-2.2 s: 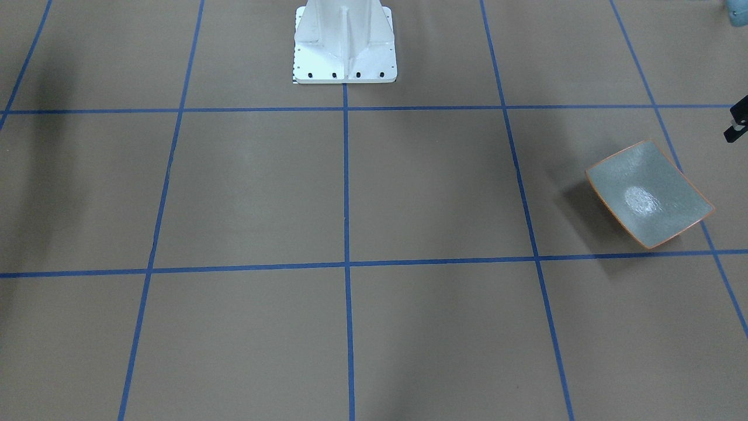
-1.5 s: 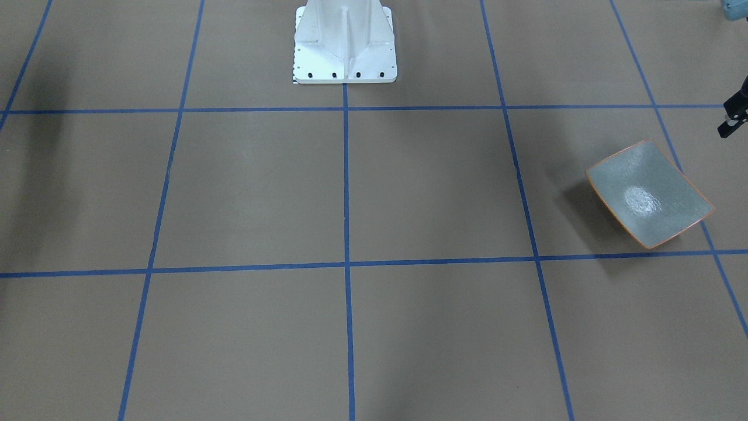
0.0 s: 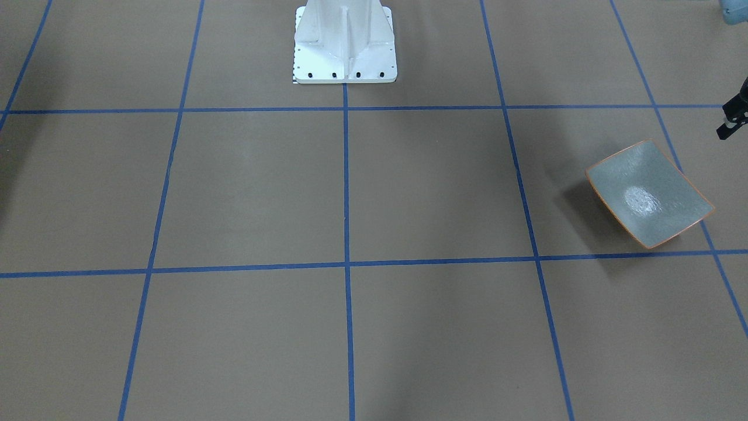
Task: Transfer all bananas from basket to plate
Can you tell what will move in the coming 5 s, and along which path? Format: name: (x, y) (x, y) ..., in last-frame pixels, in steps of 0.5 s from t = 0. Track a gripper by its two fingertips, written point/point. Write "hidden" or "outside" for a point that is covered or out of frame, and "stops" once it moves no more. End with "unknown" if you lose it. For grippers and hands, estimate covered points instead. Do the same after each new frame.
yellow banana: hidden hidden hidden hidden hidden hidden hidden hidden hidden (49, 182) (148, 187)
robot's left gripper: outside/(721, 137) outside/(721, 136) outside/(720, 136) outside/(720, 135) outside/(720, 135) outside/(720, 135) outside/(720, 135) outside/(700, 150) (674, 186)/(630, 182) (555, 204)/(514, 201) (472, 208)/(428, 203)
robot's right gripper: outside outside outside outside outside outside outside outside outside (105, 191)/(89, 192) (261, 163)/(244, 165)

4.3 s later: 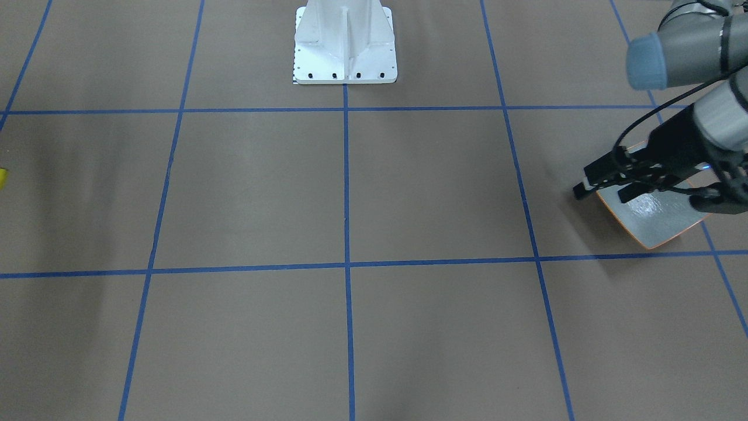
yellow banana: (1, 179) (101, 184) (200, 190) (299, 195) (303, 194) (306, 192) (326, 191) (347, 190) (465, 198) (601, 209) (681, 213)
robot's left gripper: (614, 199)/(573, 195) (507, 208)/(465, 204) (430, 199)/(384, 194) (353, 193)/(305, 188) (326, 195)/(278, 191) (312, 193)/(275, 190) (302, 191)/(280, 190) (330, 191)/(310, 191) (482, 209)/(465, 208) (626, 219)/(608, 218) (684, 215)/(664, 215)
robot's right gripper: outside (205, 178)/(188, 179) (292, 155)/(275, 158) (306, 152)/(289, 155) (307, 149)/(290, 153) (309, 148)/(292, 151) (309, 148)/(291, 151) (259, 148)/(222, 157) (180, 173)/(146, 178) (163, 188)/(128, 190) (159, 196)/(124, 197)

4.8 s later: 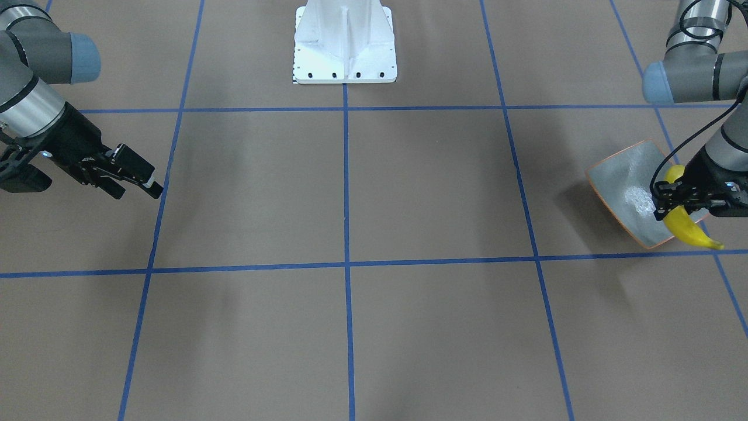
yellow banana: (685, 215) (675, 209) (665, 202) (655, 195) stops
robot's left gripper: (674, 218)/(654, 218) (683, 212)/(662, 212) (664, 205)/(645, 205) (669, 203)/(636, 203) (660, 192)/(618, 188) (652, 186)/(610, 183) stops
robot's right gripper: (160, 194)/(125, 195) (159, 199)/(124, 199) (158, 201)/(124, 201) (147, 201)/(112, 200) (53, 200)/(13, 200) outside outside outside outside outside outside

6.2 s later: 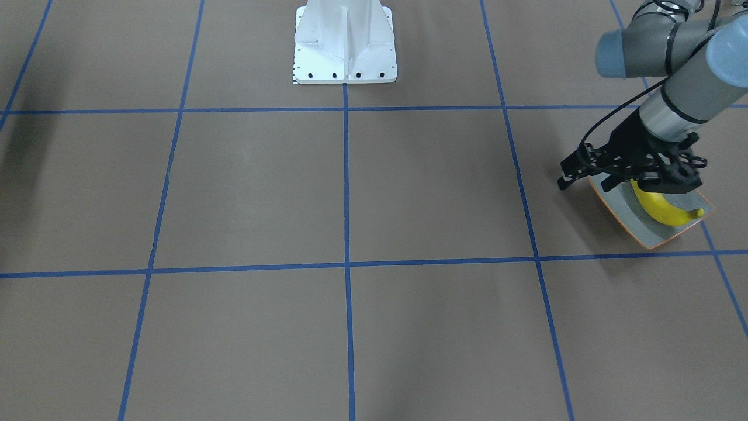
yellow banana: hidden hidden (202, 176) (239, 164) (277, 153) (296, 145) (301, 138) (303, 135) (306, 133) (347, 154) (388, 174)
robot's left gripper: (599, 189)/(559, 186) (484, 172)/(443, 163) (425, 159)/(386, 139) (377, 137)/(339, 109) (339, 133)/(301, 102) (331, 131)/(292, 101) (328, 129)/(289, 98) (325, 128)/(289, 100) (319, 123)/(289, 99) (310, 116)/(293, 104) (338, 132)/(321, 124)
robot's right gripper: outside (57, 190)/(40, 198) (215, 184)/(197, 194) (263, 172)/(246, 182) (291, 161)/(273, 171) (297, 154)/(281, 165) (303, 146)/(287, 158) (307, 140)/(291, 152) (308, 138)/(292, 151) (308, 136)/(291, 150) (285, 129)/(253, 157)

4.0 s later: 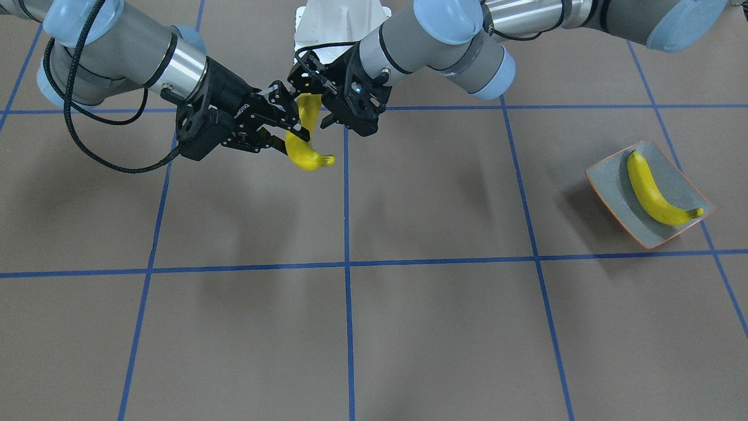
yellow banana: (305, 132) (346, 153) (387, 174) (449, 186) (528, 190) (607, 193) (646, 195) stops
robot's left gripper: (320, 123)/(288, 99) (310, 116)/(293, 104) (335, 131)/(318, 122) (471, 163)/(457, 162) (565, 175)/(552, 176) (615, 178)/(600, 179) (631, 175)/(614, 177) (634, 177)/(617, 179) (643, 176)/(614, 181) (648, 174)/(609, 179) (635, 183)/(594, 185)
robot's right gripper: (308, 138)/(292, 151) (308, 136)/(292, 150) (287, 128)/(255, 157) (229, 156)/(198, 177) (211, 172)/(179, 190) (207, 180)/(175, 196) (211, 182)/(178, 197) (214, 183)/(181, 198) (214, 183)/(182, 198) (193, 185)/(161, 199) (50, 210)/(10, 216)

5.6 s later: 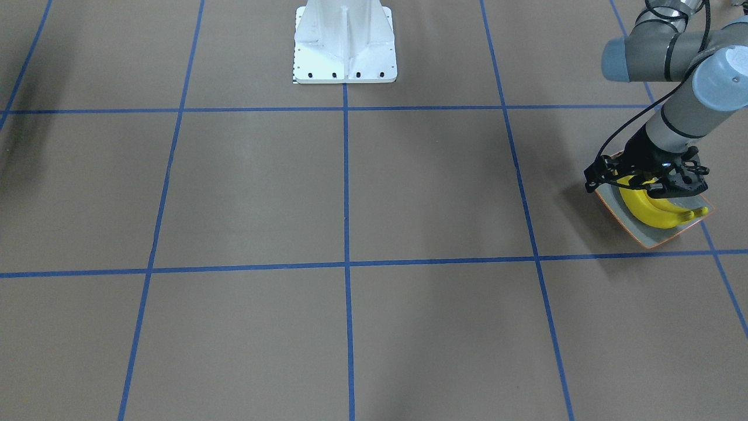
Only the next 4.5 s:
yellow banana: hidden hidden hidden hidden hidden hidden hidden hidden (0, 228) (99, 228)
robot's left gripper: (628, 187)/(588, 190) (622, 188)/(582, 190) (619, 188)/(579, 190) (619, 188)/(579, 190) (620, 188)/(580, 190) (620, 188)/(580, 190) (619, 188)/(579, 190) (604, 197)/(563, 198) (553, 205)/(512, 207) (500, 197)/(460, 199)
robot's right gripper: outside outside outside outside outside outside outside outside outside (137, 188)/(122, 197)

